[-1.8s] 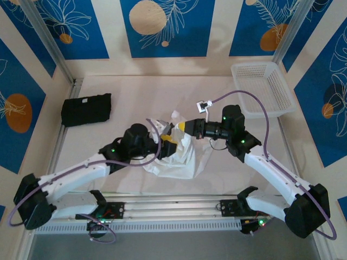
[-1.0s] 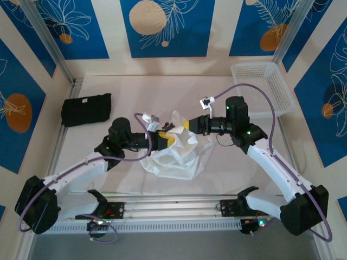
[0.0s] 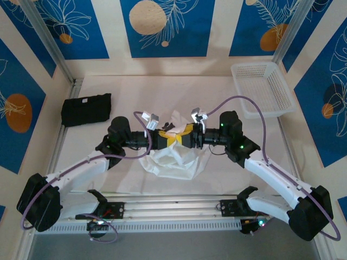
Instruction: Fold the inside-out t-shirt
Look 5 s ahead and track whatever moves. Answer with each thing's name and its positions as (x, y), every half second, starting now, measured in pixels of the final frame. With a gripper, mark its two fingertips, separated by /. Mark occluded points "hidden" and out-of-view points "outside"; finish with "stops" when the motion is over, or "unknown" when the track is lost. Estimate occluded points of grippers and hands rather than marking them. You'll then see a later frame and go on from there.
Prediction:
robot's left gripper: (174, 139)/(174, 139) (174, 140)/(174, 140) (169, 138)/(170, 140) (160, 136)/(166, 141) (173, 139)/(173, 139) (169, 139)/(169, 139) (168, 139)/(168, 139) (169, 138)/(169, 139) (164, 137)/(164, 137) (141, 145)/(145, 145) (142, 146)/(153, 149)
robot's right gripper: (176, 136)/(178, 131) (177, 130)/(177, 129) (177, 132)/(177, 131) (174, 124)/(174, 124) (173, 121)/(174, 121) (182, 125)/(185, 125) (187, 137)/(194, 134) (185, 150)/(191, 145) (187, 141)/(187, 141) (171, 140)/(171, 140) (166, 139)/(166, 138)

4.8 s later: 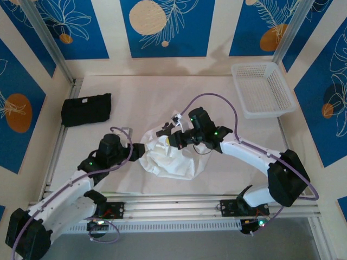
robot's left gripper: (135, 145)/(144, 146) (146, 140)/(158, 145) (140, 133)/(144, 134) (148, 137)/(148, 137) (144, 142)/(145, 142) (158, 150)/(159, 150) (163, 145)/(167, 149) (155, 143)/(160, 154) (160, 139)/(162, 148) (161, 142)/(162, 145) (160, 140)/(160, 140)
robot's right gripper: (167, 140)/(167, 140) (166, 139)/(167, 139) (169, 137)/(169, 137) (179, 132)/(180, 131) (185, 132)/(185, 132) (195, 131)/(195, 131) (199, 131)/(199, 131) (197, 131)/(197, 131) stops

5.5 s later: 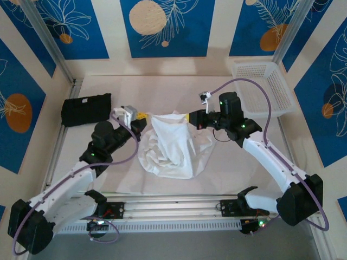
white t-shirt: (176, 146) (176, 145) (173, 147) (172, 147) (173, 143) (160, 135) (153, 132) (154, 137) (155, 141) (158, 134) (152, 131)
robot's left gripper: (146, 114)/(146, 114) (149, 114)/(149, 114) (129, 116)/(129, 116) (128, 118)/(128, 118) (125, 116)/(125, 116) (95, 71)/(95, 71) (96, 104)/(96, 104) (102, 115)/(103, 115) (104, 115)/(104, 115) (101, 109)/(101, 109) (70, 87)/(70, 87)
robot's right gripper: (187, 116)/(187, 116) (191, 113)/(193, 112) (198, 123)/(208, 123) (187, 136)/(195, 137) (197, 116)/(198, 116) (219, 84)/(219, 84) (184, 143)/(191, 142) (181, 145)/(190, 143) (177, 148)/(185, 144) (200, 117)/(200, 117) (219, 97)/(219, 97)

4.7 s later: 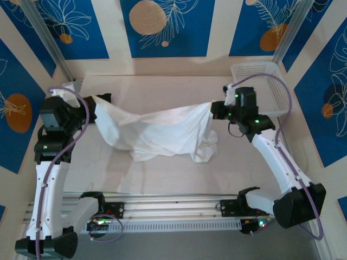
white t-shirt: (160, 130) (146, 131) (145, 137) stops
robot's left gripper: (91, 97)/(91, 97) (64, 91)/(64, 91) (79, 105)/(79, 105) (83, 103)/(83, 103) (85, 102)/(85, 102) stops
robot's right gripper: (212, 105)/(212, 106) (212, 112)/(213, 112) (195, 121)/(195, 121) (198, 116)/(203, 118) (192, 128)/(197, 129) (192, 126)/(193, 127) (199, 114)/(199, 114) (191, 135)/(191, 135) (194, 128)/(195, 130) (197, 137)/(201, 140) (195, 141)/(200, 144)

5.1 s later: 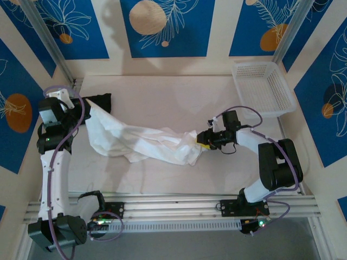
white t-shirt: (144, 139) (144, 139) (145, 138) (152, 131) (159, 119) (160, 111) (160, 107) (158, 118) (155, 129) stops
robot's left gripper: (86, 102)/(86, 102) (86, 102)/(86, 102) (86, 101)/(86, 101) (87, 100)/(87, 100) (26, 72)/(26, 72) (88, 62)/(88, 62) (46, 52)/(47, 52) (11, 53)/(11, 53) (95, 52)/(96, 52) (113, 86)/(123, 83) (174, 135)/(180, 142)
robot's right gripper: (195, 141)/(199, 144) (196, 142)/(198, 143) (198, 140)/(198, 140) (209, 107)/(209, 107) (268, 84)/(268, 84) (235, 68)/(235, 68) (261, 68)/(262, 68) (287, 81)/(287, 81) (224, 67)/(225, 67) (209, 100)/(216, 101) (206, 144)/(213, 145)

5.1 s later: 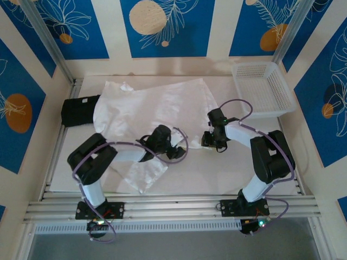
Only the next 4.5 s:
white t-shirt: (153, 127) (150, 128) (147, 128) stops
robot's left gripper: (178, 141)/(184, 149) (177, 145)/(177, 145) (166, 141)/(166, 141) (164, 141)/(164, 141) (165, 141)/(165, 141) (169, 134)/(169, 134) (167, 132)/(167, 132) stops
robot's right gripper: (205, 144)/(212, 145) (204, 138)/(204, 138) (198, 124)/(199, 124) (193, 134)/(200, 134) (192, 131)/(192, 131) (197, 135)/(197, 135) (194, 116)/(194, 116) (191, 130)/(198, 128) (194, 130)/(202, 127) (212, 123)/(215, 122)

